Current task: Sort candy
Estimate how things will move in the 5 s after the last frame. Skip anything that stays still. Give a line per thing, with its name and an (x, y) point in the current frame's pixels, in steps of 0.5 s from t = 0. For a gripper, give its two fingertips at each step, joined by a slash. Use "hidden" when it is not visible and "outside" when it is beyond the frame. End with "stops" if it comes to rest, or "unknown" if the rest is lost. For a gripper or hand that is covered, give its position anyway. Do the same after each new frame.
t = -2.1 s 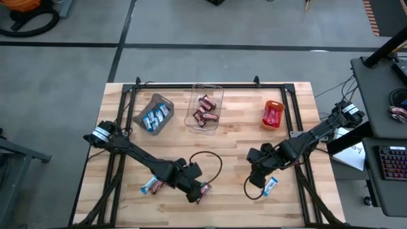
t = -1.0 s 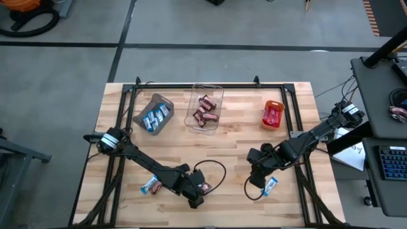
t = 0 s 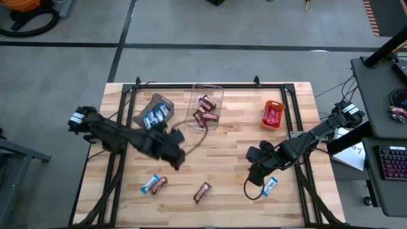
robot's left gripper: (177, 141)/(177, 141) (160, 110)/(160, 110) (157, 107)/(157, 107) (156, 106)/(159, 108) (161, 106)/(164, 109) (179, 129)/(180, 133) (183, 149)/(184, 153) stops
robot's right gripper: (249, 170)/(252, 162) (246, 165)/(249, 157) (245, 162)/(248, 154) (245, 162)/(248, 154) (246, 166)/(250, 158) (248, 171)/(251, 164) (231, 182)/(230, 172) (215, 189)/(213, 180) (207, 192)/(204, 183) (203, 194)/(201, 186) (201, 194)/(199, 187)

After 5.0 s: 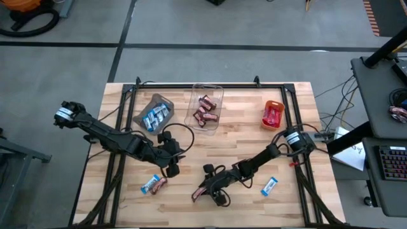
brown candy bar: (200, 192) (199, 180) (197, 140) (203, 103) (207, 97) (208, 98) (209, 99) stops
robot's left gripper: (184, 151)/(185, 156) (182, 151)/(183, 156) (178, 151)/(179, 155) (177, 151)/(178, 155) (177, 150)/(178, 154) (178, 149)/(179, 153) (178, 149)/(179, 153) (178, 149)/(179, 153) (175, 162)/(176, 166) (150, 189)/(151, 193) (146, 184)/(149, 189)
robot's right gripper: (201, 193)/(199, 187) (198, 188)/(197, 184) (196, 147)/(196, 142) (202, 105)/(204, 101) (210, 95)/(212, 92) (208, 96)/(209, 93) (207, 97)/(209, 95) (207, 99)/(210, 94) (209, 105)/(212, 100) (215, 132)/(217, 125) (216, 145)/(217, 139)

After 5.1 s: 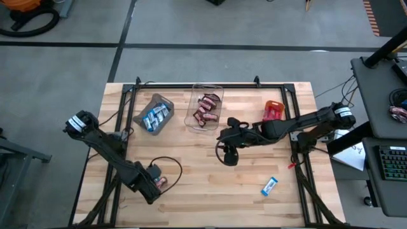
blue and white candy bar: (149, 184) hidden hidden hidden hidden hidden (151, 117) stops
robot's left gripper: (146, 182)/(149, 188) (147, 180)/(150, 186) (148, 182)/(148, 183) (148, 175)/(148, 176) (161, 147)/(161, 148) (156, 113)/(156, 113) (155, 109)/(155, 109) (158, 115)/(159, 116) (157, 113)/(159, 116) (162, 114)/(165, 117) (175, 133)/(175, 138)
robot's right gripper: (216, 146)/(217, 140) (216, 146)/(217, 140) (216, 146)/(217, 140) (217, 148)/(218, 142) (228, 155)/(228, 149) (233, 160)/(233, 154) (233, 161)/(233, 155) (233, 161)/(233, 155) (233, 161)/(233, 155) (237, 162)/(238, 156) (245, 169)/(247, 164)

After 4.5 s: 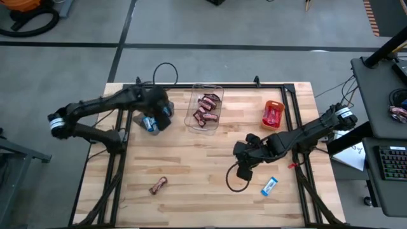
robot's left gripper: (162, 114)/(165, 117) (175, 133)/(175, 138) (169, 166)/(170, 171) (159, 179)/(161, 183) (155, 178)/(160, 186) (156, 182)/(160, 190) (157, 186)/(159, 191) (174, 175)/(174, 178) (193, 131)/(192, 134) (199, 112)/(198, 115) (201, 113)/(200, 116)
robot's right gripper: (237, 162)/(238, 156) (245, 169)/(247, 164) (247, 171)/(249, 166) (247, 170)/(248, 165) (247, 170)/(248, 165) (247, 170)/(248, 165) (247, 170)/(248, 165) (247, 170)/(248, 165) (246, 169)/(248, 164) stops

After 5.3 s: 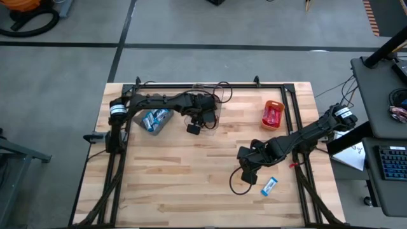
blue and white candy bar: (269, 186) (269, 186) (269, 186) (269, 186) (269, 186) hidden hidden hidden hidden hidden (231, 162)
robot's left gripper: (202, 116)/(201, 119) (202, 116)/(201, 119) (202, 114)/(201, 119) (205, 119)/(205, 124) (207, 141)/(206, 146) (202, 152)/(202, 157) (203, 153)/(203, 157) (203, 153)/(203, 157) (203, 153)/(203, 157) (208, 156)/(208, 160) (211, 155)/(211, 162)
robot's right gripper: (244, 168)/(246, 163) (244, 168)/(245, 163) (244, 168)/(245, 163) (245, 171)/(247, 166) (249, 179)/(250, 173) (263, 186)/(261, 180) (270, 188)/(268, 183) (272, 189)/(269, 183) (268, 187)/(268, 187) (251, 183)/(251, 183) (231, 159)/(231, 159)

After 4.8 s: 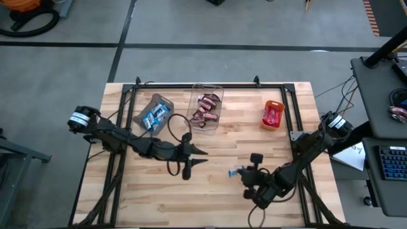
blue and white candy bar: (237, 171) (225, 153) (223, 151) (222, 151) hidden hidden hidden (153, 117) (151, 117) hidden hidden
robot's left gripper: (207, 155)/(208, 160) (216, 151)/(217, 160) (221, 148)/(223, 156) (222, 152)/(222, 152) (205, 143)/(205, 143) (155, 115)/(155, 115) (151, 111)/(151, 111) (159, 113)/(159, 113) (162, 109)/(163, 111) (158, 108)/(161, 113) (173, 136)/(174, 140)
robot's right gripper: (239, 172)/(239, 172) (226, 152)/(226, 152) stops

